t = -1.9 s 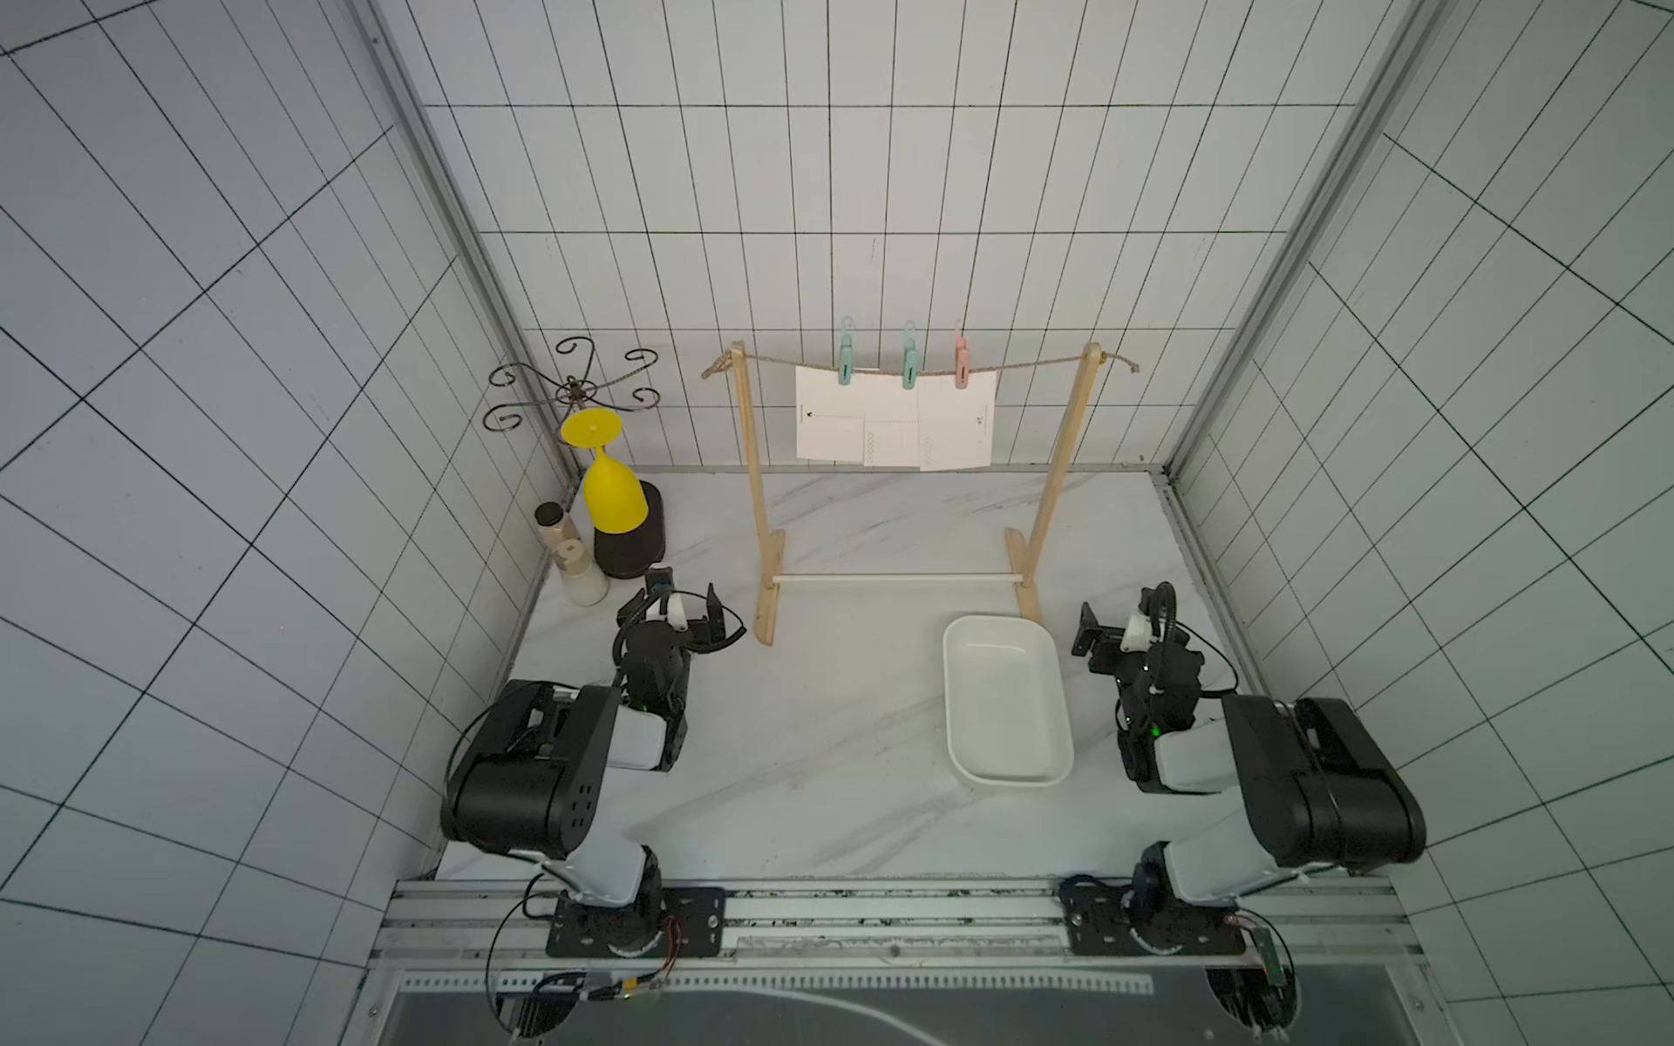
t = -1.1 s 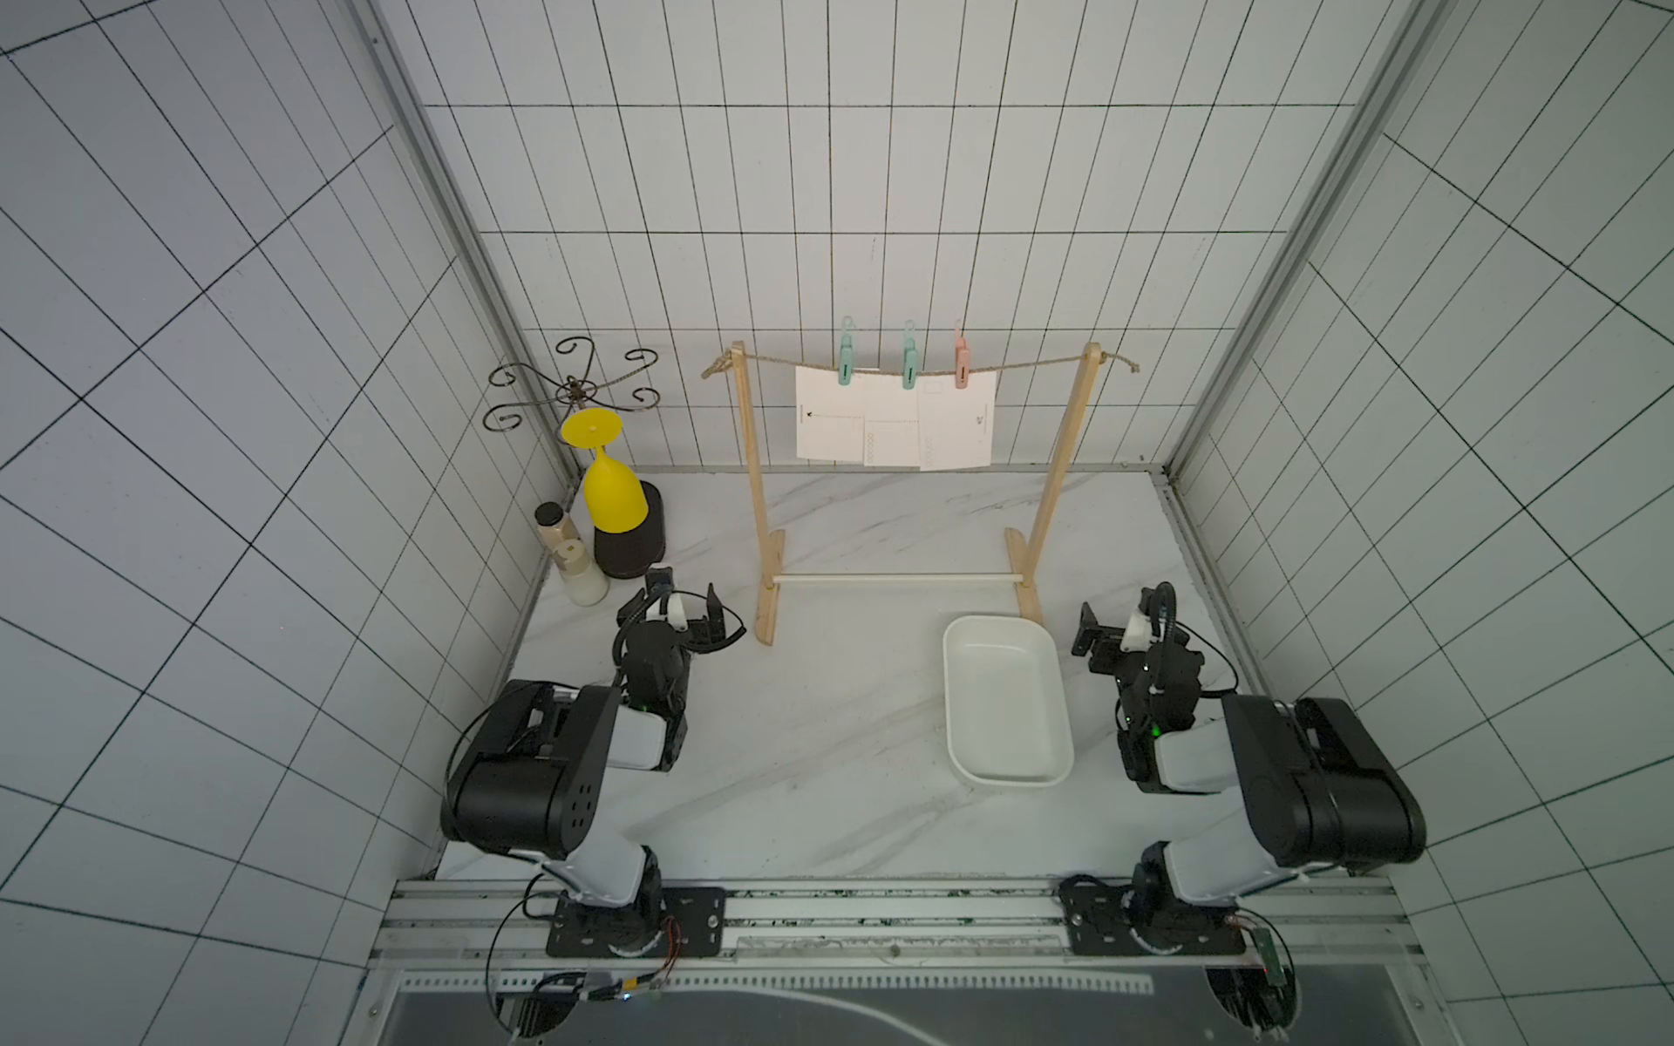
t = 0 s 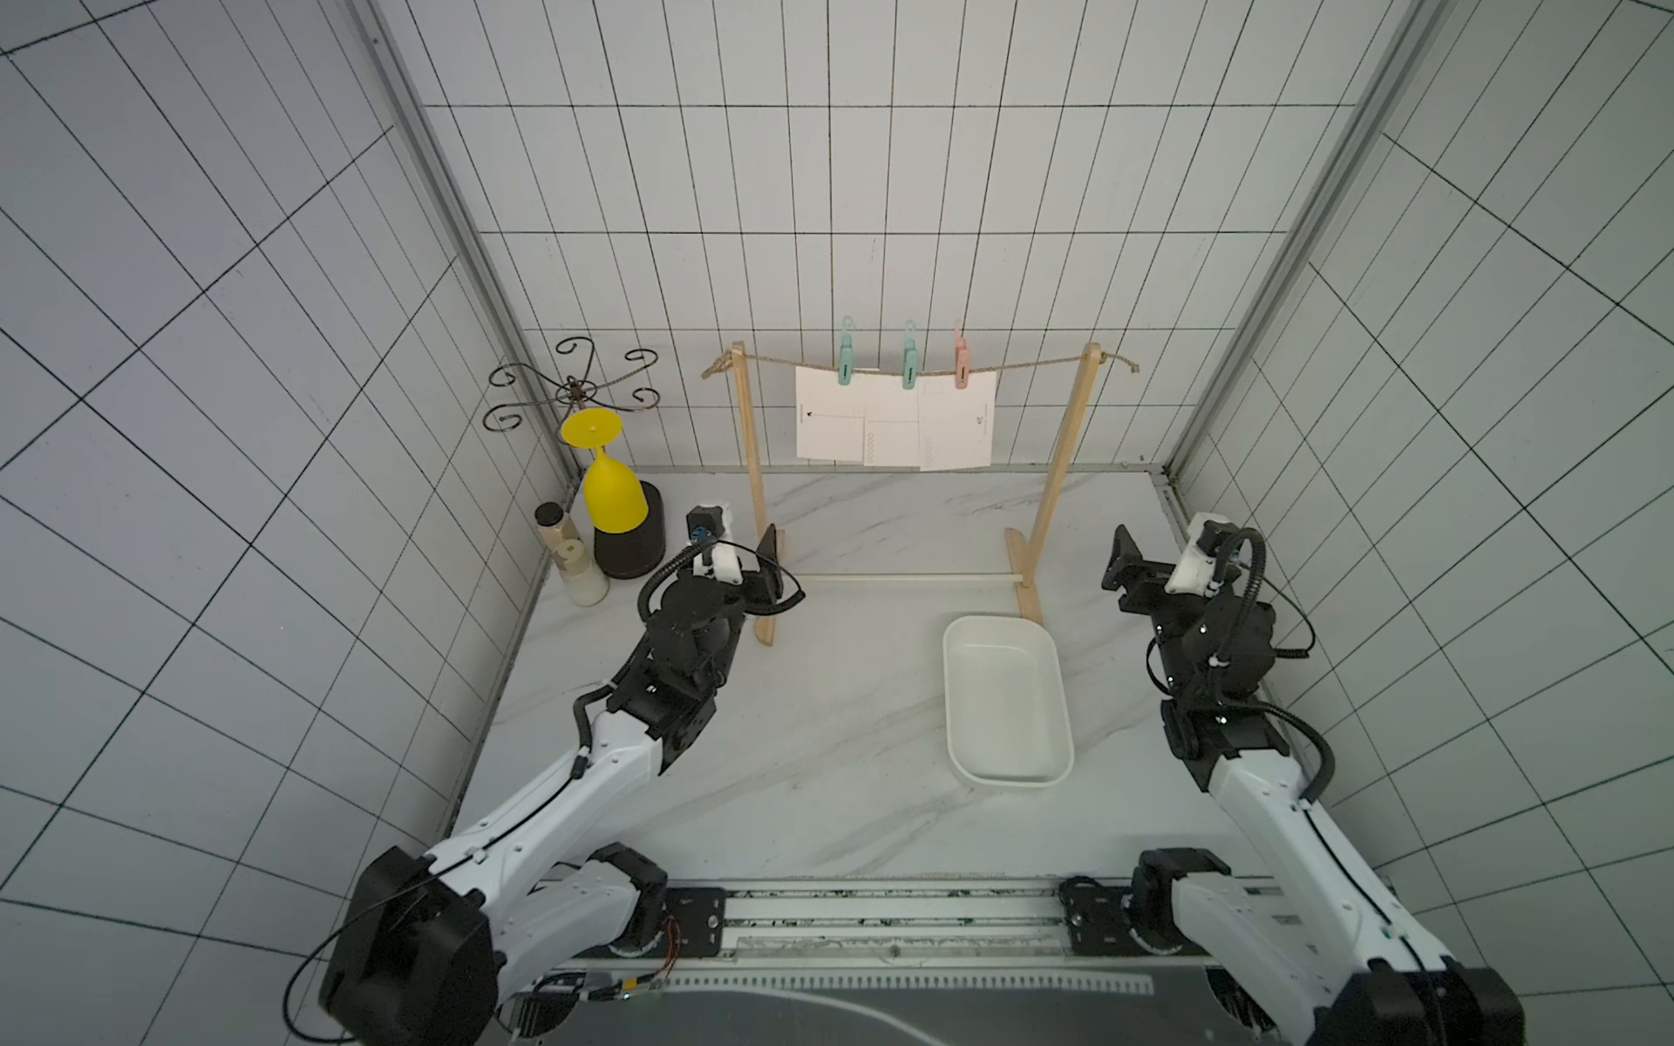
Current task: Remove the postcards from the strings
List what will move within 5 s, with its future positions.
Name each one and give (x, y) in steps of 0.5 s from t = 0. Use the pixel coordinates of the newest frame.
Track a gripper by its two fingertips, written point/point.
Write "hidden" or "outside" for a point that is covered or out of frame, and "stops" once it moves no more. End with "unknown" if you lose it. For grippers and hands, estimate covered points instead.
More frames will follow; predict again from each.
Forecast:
robot's left gripper: (722, 528)/(771, 529) (852, 474)/(894, 489) (924, 441)/(963, 456) (916, 423)/(959, 435) (920, 424)/(962, 435) (938, 440)/(973, 453) (941, 433)/(970, 445) (956, 435)/(957, 435) (940, 435)/(941, 435) stops
robot's right gripper: (1116, 529)/(1185, 538) (1066, 421)/(1132, 404) (1017, 332)/(1070, 303) (997, 299)/(1046, 268) (998, 297)/(1047, 265) (998, 296)/(1047, 263) (1003, 292)/(1053, 256) (990, 296)/(1034, 262) (960, 315)/(1000, 288) (955, 328)/(995, 296) (934, 356)/(971, 320)

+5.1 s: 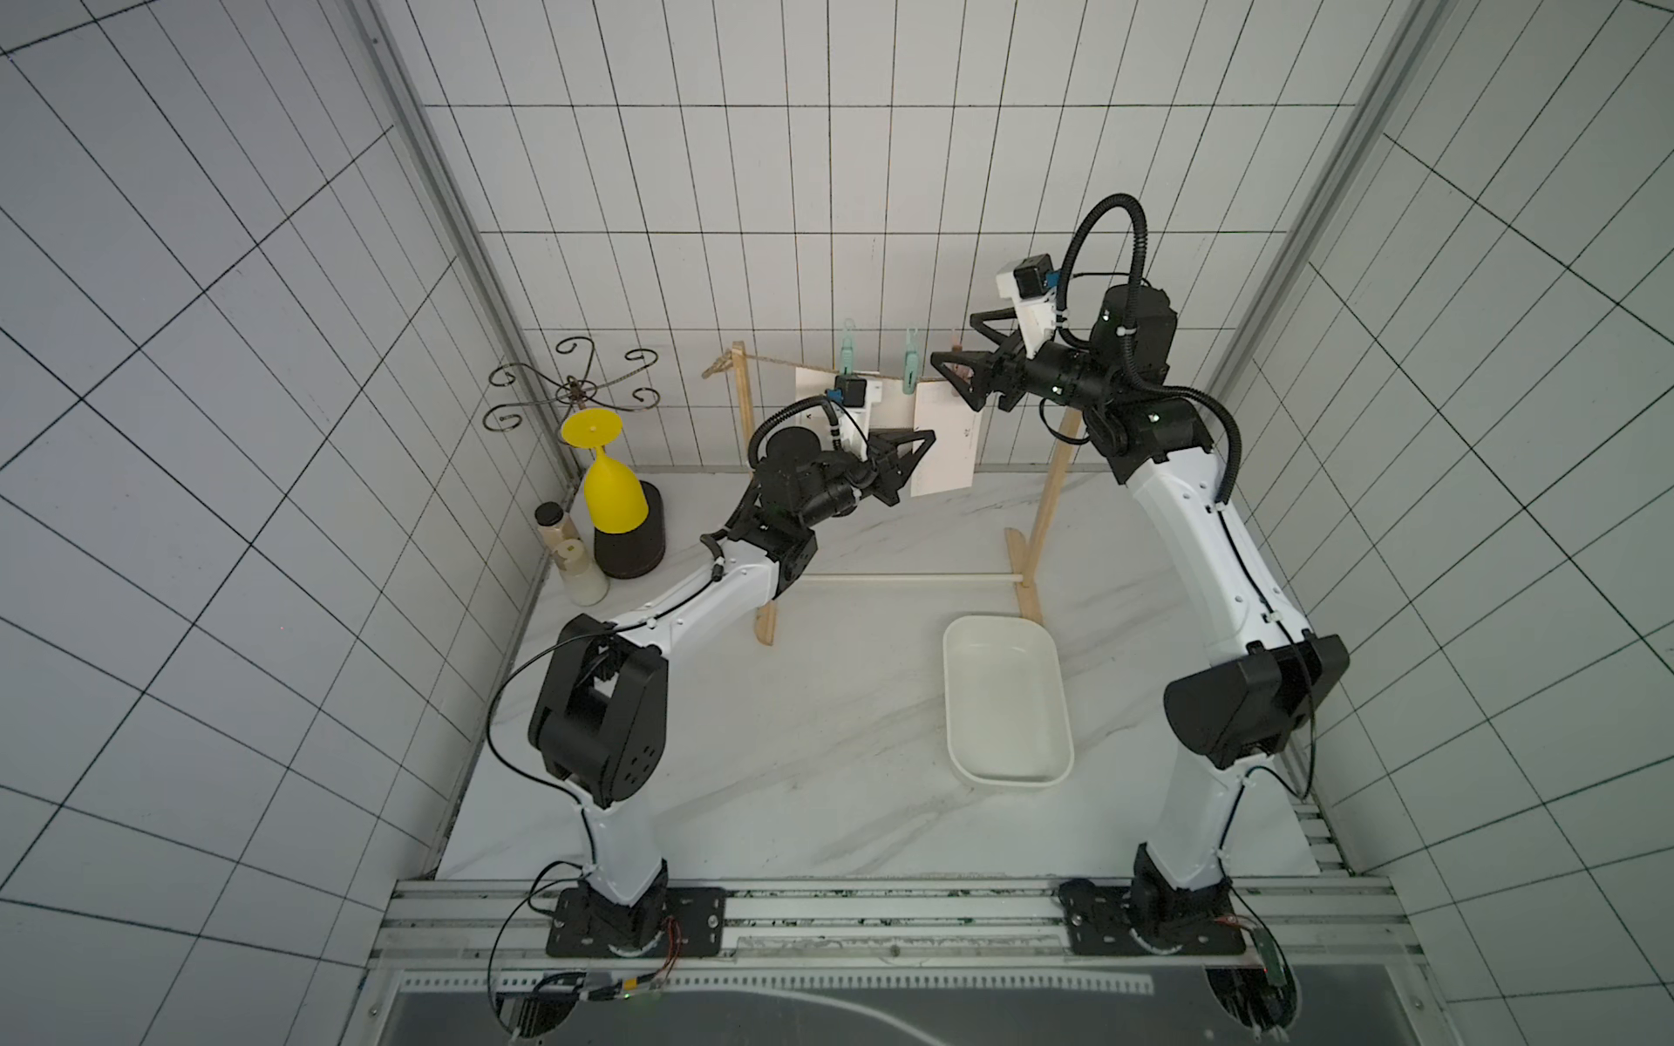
robot's right gripper: (934, 357)/(971, 321) (934, 361)/(965, 325) (938, 366)/(962, 336) (942, 371)/(970, 333) (939, 372)/(967, 341) (938, 379)/(965, 346) (930, 381)/(953, 348) stops

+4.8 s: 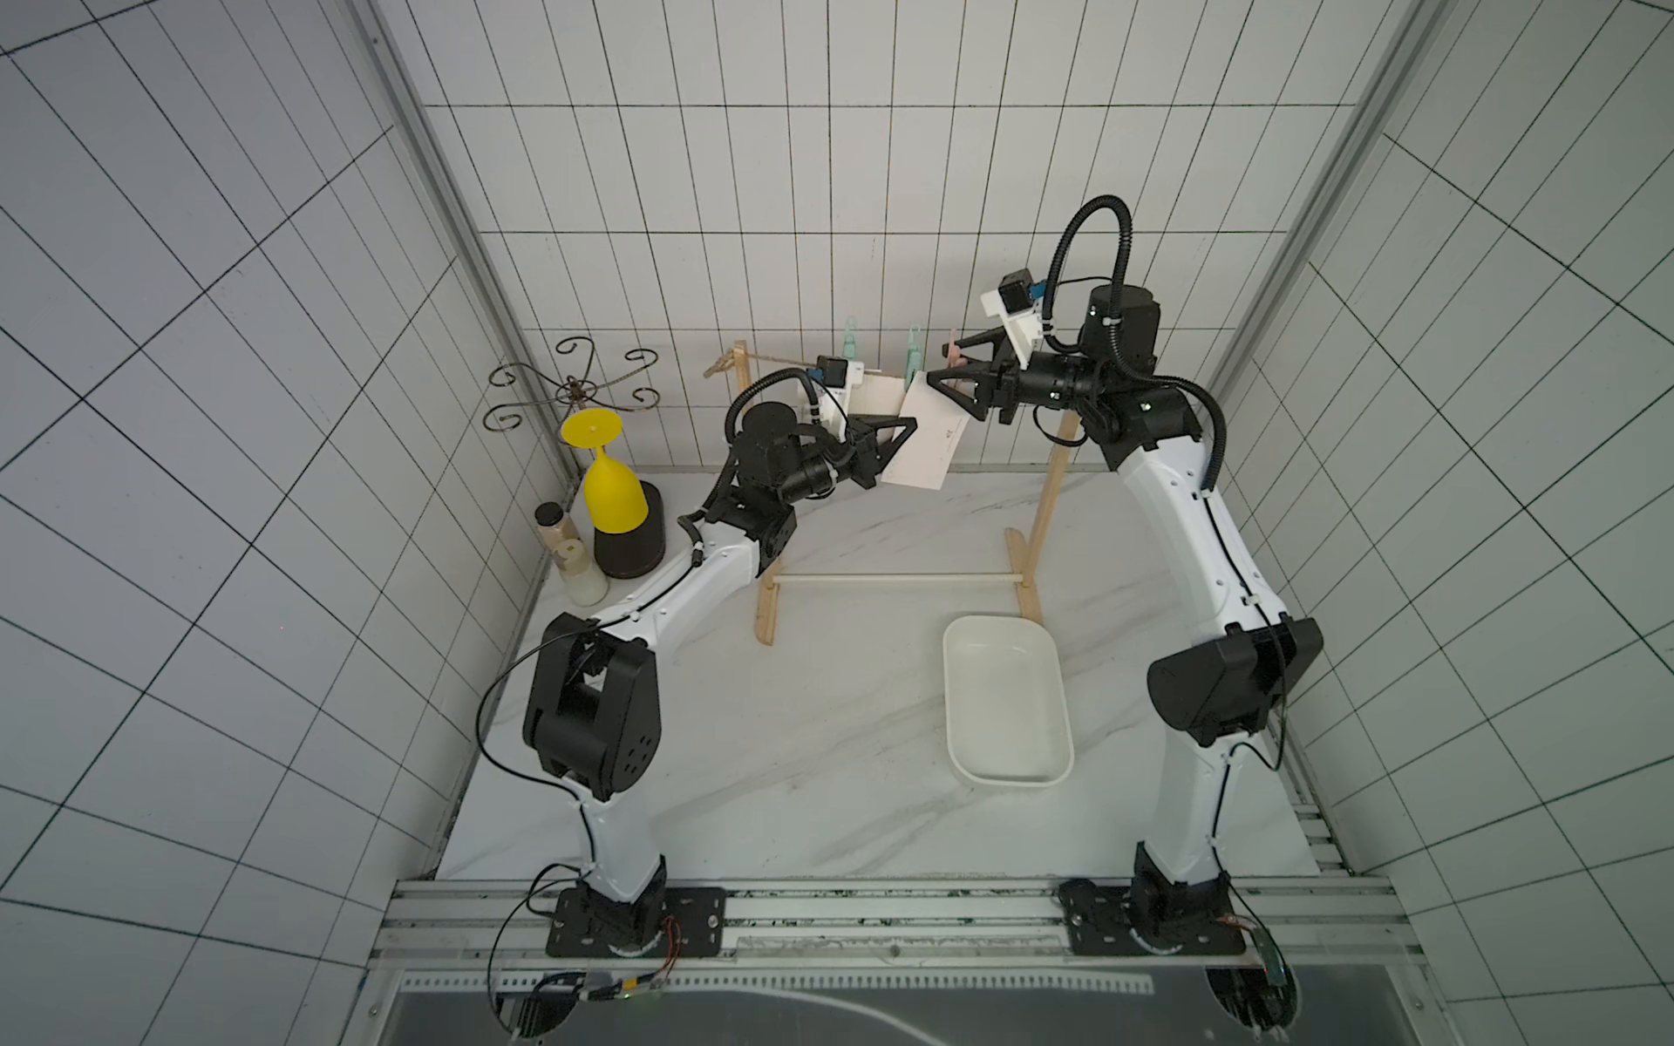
white postcard: (926, 429) (929, 427) (932, 427) (936, 429) (939, 429) (942, 432) (944, 434) (946, 436) (945, 450) (931, 468) (889, 539)
pink clothespin: (949, 366) (951, 366) (952, 366) (953, 367) (955, 369) (956, 372) (957, 374) (959, 369) (966, 347) (984, 347) (1009, 482)
robot's left gripper: (914, 423)/(915, 423) (916, 420)/(917, 420) (918, 421)/(919, 421) (922, 421)/(922, 421) (925, 425)/(925, 425) (926, 426)/(927, 427) (927, 428)/(927, 429) (927, 429)/(927, 429) (933, 445)/(934, 446) (918, 464)/(919, 464) (876, 522)/(877, 522)
robot's right gripper: (928, 378)/(942, 352) (933, 375)/(945, 351) (939, 375)/(949, 353) (941, 378)/(950, 354) (946, 376)/(952, 356) (946, 373)/(951, 356) (948, 369)/(951, 358) (949, 367)/(952, 357) (964, 333)/(969, 323) (982, 329)/(987, 319) (1026, 458)/(1032, 448)

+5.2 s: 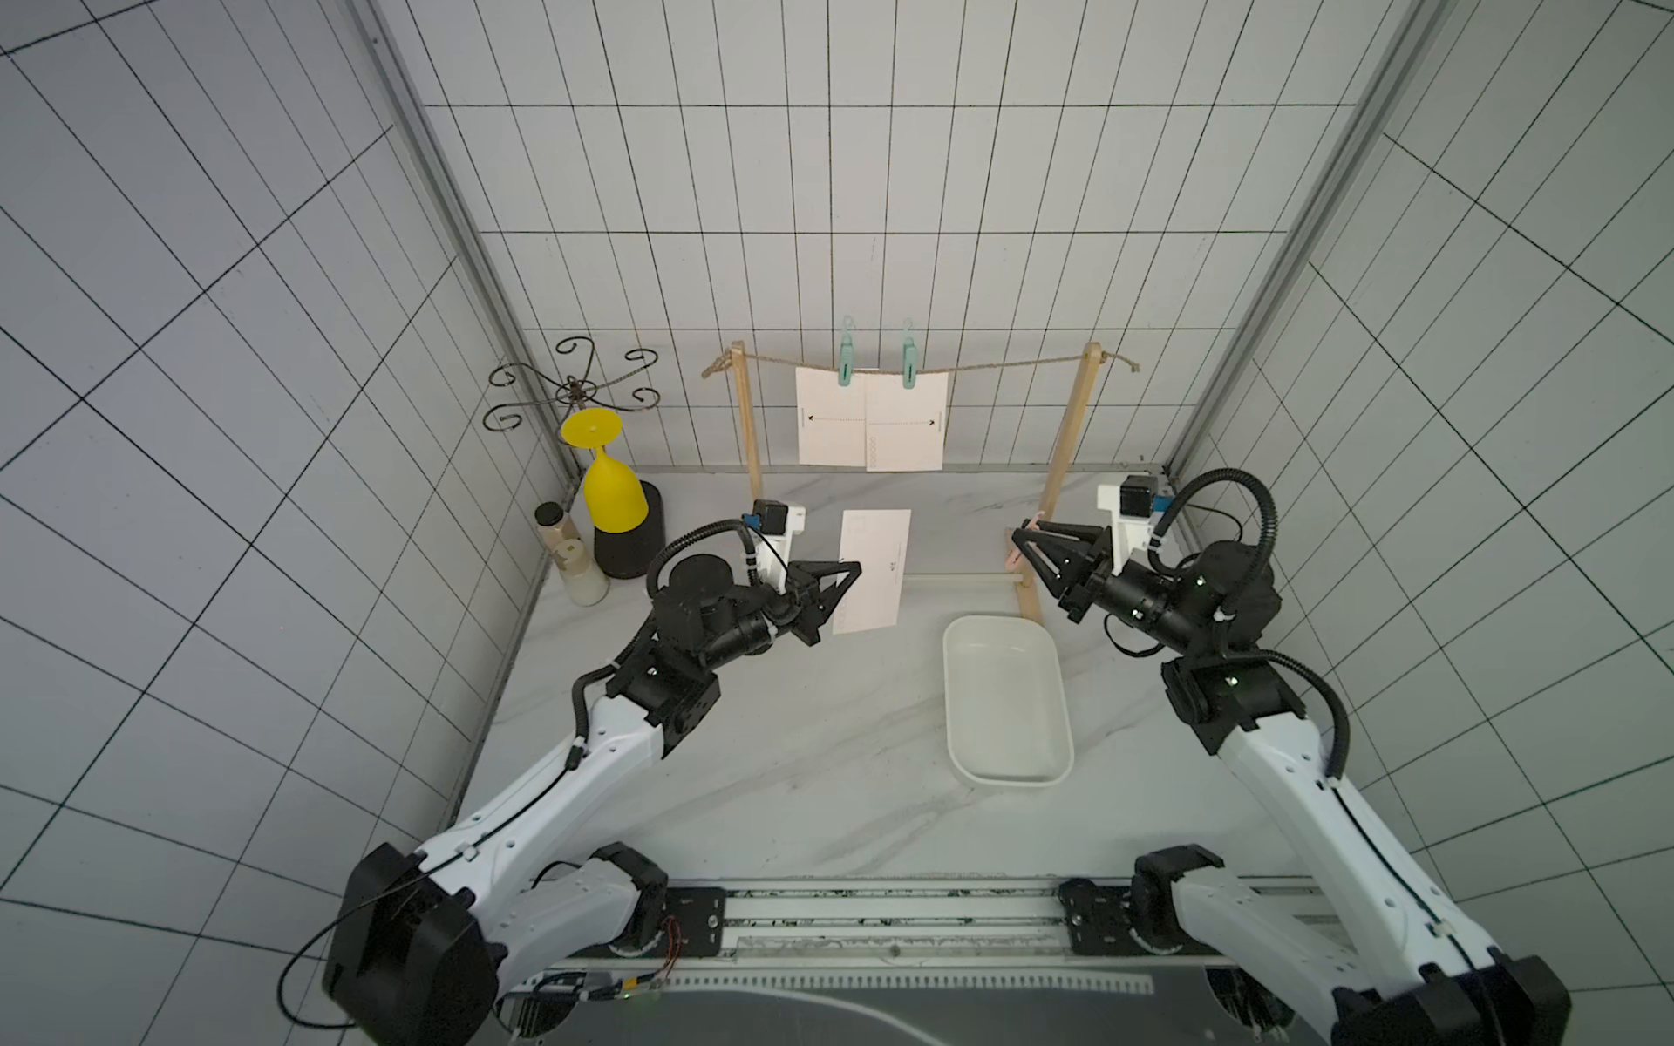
white postcard: (871, 570) (848, 679) (863, 745) (874, 761) stops
pink clothespin: (1020, 544) (1014, 674) (1006, 701) (973, 701) stops
robot's left gripper: (856, 566)/(857, 567) (839, 672)/(840, 672) (838, 709)/(848, 708) (828, 692)/(842, 691) (819, 541)/(837, 542) (847, 434)/(875, 438) (855, 418)/(885, 423) (864, 423)/(893, 428) (873, 416)/(900, 423) (883, 418)/(902, 423) (896, 420)/(898, 420)
robot's right gripper: (1015, 533)/(1022, 526) (1002, 664)/(1009, 662) (996, 694)/(1007, 695) (995, 693)/(1021, 695) (994, 556)/(1026, 545) (972, 404)/(1003, 380) (954, 303)/(979, 273) (943, 300)/(965, 274) (943, 299)/(964, 273) (936, 305)/(956, 282) (925, 318)/(945, 298)

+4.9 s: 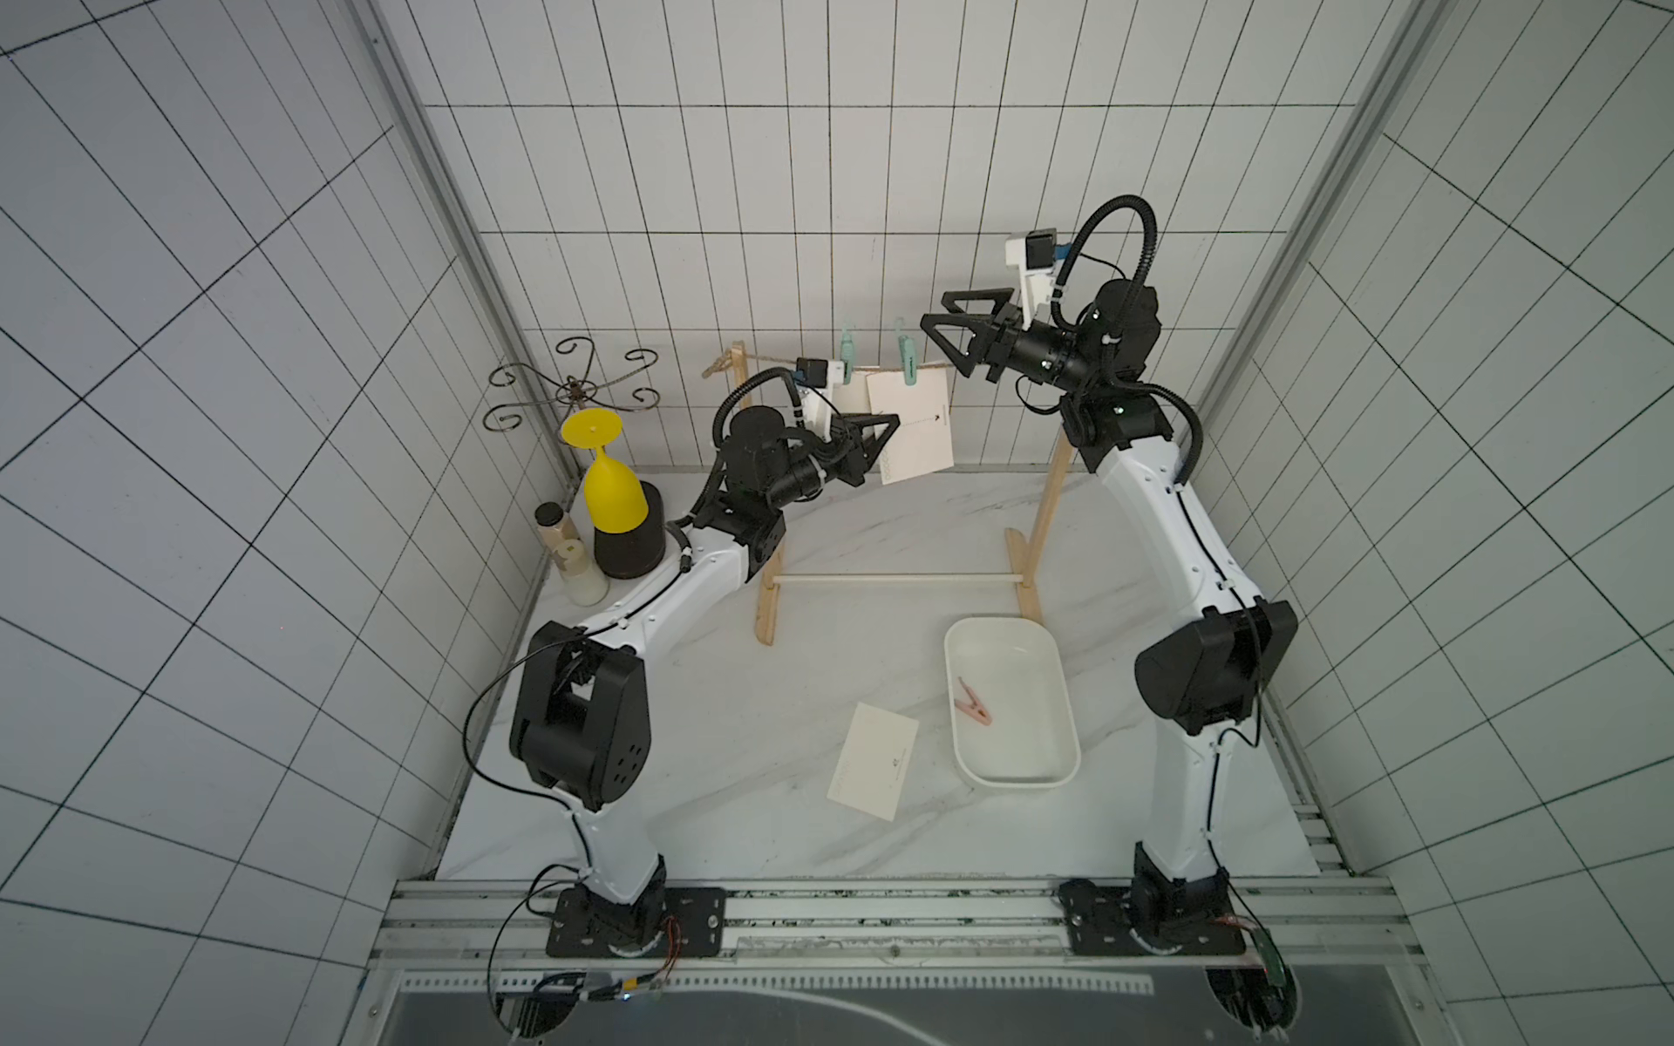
robot's right gripper: (926, 317)/(947, 297) (922, 320)/(942, 299) (916, 316)/(938, 292) (903, 339)/(922, 314) (895, 358)/(913, 331) (894, 367)/(908, 340) (894, 372)/(904, 346) (893, 375)/(901, 349) stops

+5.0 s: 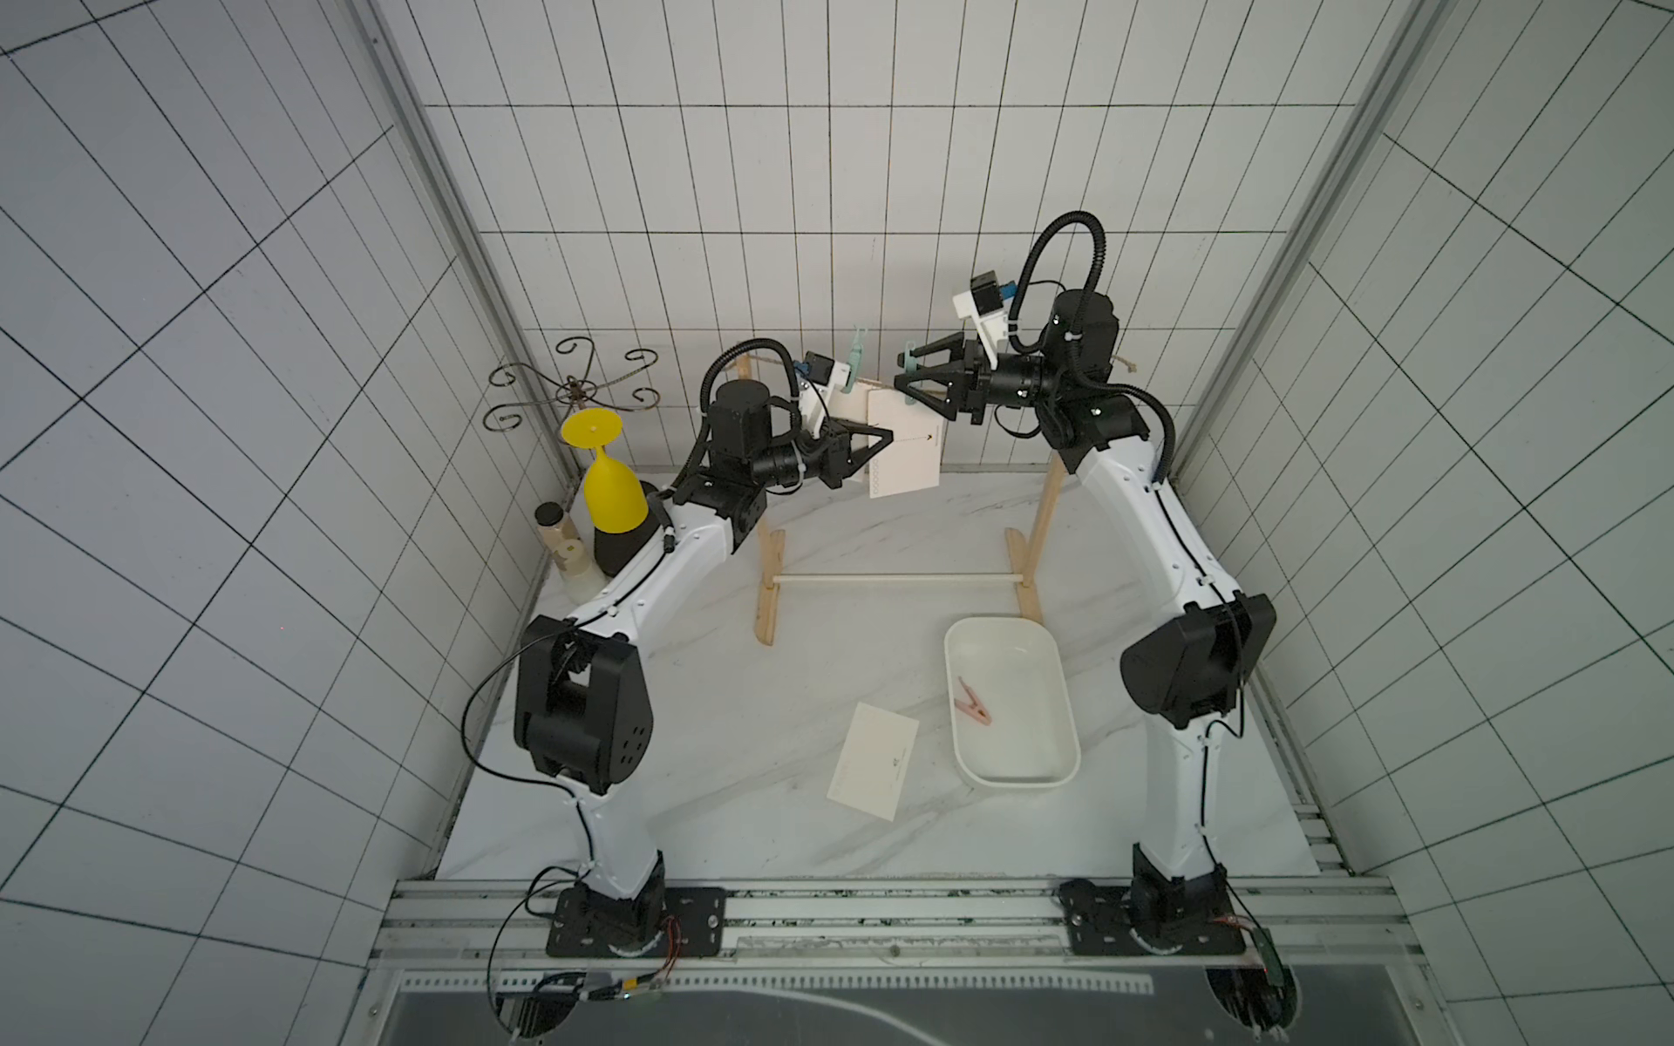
white postcard: (905, 439) (905, 441) (905, 444) (908, 447) (910, 473) (893, 491) (885, 567) (884, 711) (886, 759) (920, 778) (929, 782)
teal clothespin: (905, 377) (907, 379) (909, 382) (913, 384) (935, 358) (964, 363) (1004, 481) (1019, 637) (1016, 697) stops
robot's left gripper: (893, 437)/(893, 437) (893, 438)/(894, 439) (893, 440)/(894, 441) (893, 442)/(893, 442) (901, 469)/(901, 469) (885, 486)/(886, 486) (864, 552)/(865, 553) (880, 716)/(880, 717) (879, 755)/(880, 755) (863, 737)/(876, 738) (817, 655)/(833, 656)
robot's right gripper: (895, 382)/(898, 361) (898, 380)/(899, 364) (898, 377)/(899, 367) (901, 374)/(902, 366) (927, 340)/(929, 333) (960, 336)/(962, 329) (1003, 458)/(1007, 449) (1007, 635)/(1012, 632) (1006, 686)/(1012, 686) (1001, 692)/(1020, 695) (1005, 665)/(1030, 667)

